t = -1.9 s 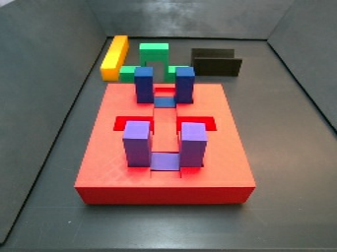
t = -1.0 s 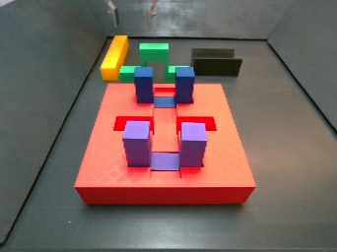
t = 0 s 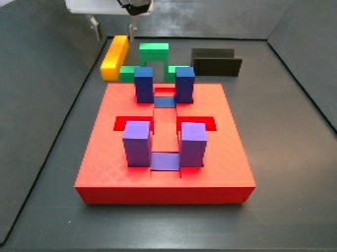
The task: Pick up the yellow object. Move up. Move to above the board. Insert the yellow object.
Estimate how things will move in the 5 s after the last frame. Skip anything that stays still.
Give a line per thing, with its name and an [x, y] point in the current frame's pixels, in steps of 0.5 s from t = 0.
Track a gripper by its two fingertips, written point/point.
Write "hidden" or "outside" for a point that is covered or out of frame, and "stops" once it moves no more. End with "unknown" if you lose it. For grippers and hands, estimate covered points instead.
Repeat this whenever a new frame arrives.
yellow bar: [115, 57] [115, 57] [115, 57] [115, 57] [115, 57] [114, 57] [112, 56] [114, 53] [116, 50] [110, 22] hidden
gripper: [131, 41]/[101, 40] [127, 47]/[98, 46] [128, 52]/[99, 51] [127, 56]/[99, 54] [126, 59]/[98, 57] [118, 60]/[105, 59] [119, 59]/[107, 58] [123, 57]/[110, 56] [124, 54]/[111, 54] [121, 32]/[107, 32] outside

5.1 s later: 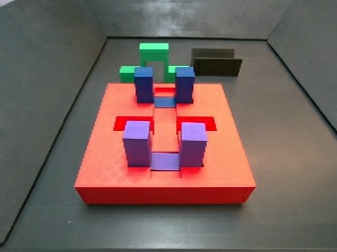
yellow bar: hidden hidden hidden hidden hidden [141, 22] [151, 60] [155, 73] [158, 85] [161, 94] [167, 97]
gripper: outside outside outside outside outside [164, 17]/[131, 17] [168, 57]/[139, 58] [177, 75]/[151, 76] [174, 83]/[148, 83] [173, 91]/[148, 91] [182, 93]/[157, 93]

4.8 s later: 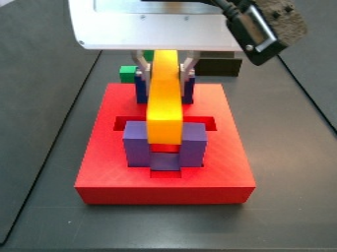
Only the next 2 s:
yellow bar: [165, 96] [171, 98] [169, 109] [167, 120] [165, 130]
gripper: [177, 92]/[152, 92] [181, 94]/[156, 94] [176, 103]/[152, 103] [175, 119]/[152, 119] [176, 126]/[153, 125]

